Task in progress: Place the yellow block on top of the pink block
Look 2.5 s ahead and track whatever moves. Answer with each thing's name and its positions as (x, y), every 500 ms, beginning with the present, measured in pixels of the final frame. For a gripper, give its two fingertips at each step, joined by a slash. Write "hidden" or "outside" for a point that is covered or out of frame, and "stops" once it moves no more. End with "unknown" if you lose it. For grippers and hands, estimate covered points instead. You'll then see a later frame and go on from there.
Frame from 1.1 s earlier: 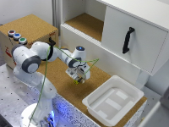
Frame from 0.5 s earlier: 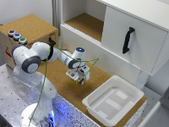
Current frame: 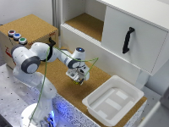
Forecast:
yellow block: (76, 82) (76, 82) (77, 82) (77, 76) (77, 70) (77, 64)
gripper: (82, 81)/(75, 76) (82, 80)/(75, 76) (80, 79)/(77, 77) (79, 72)/(76, 71) (77, 65)/(74, 64) (80, 62)/(77, 61)

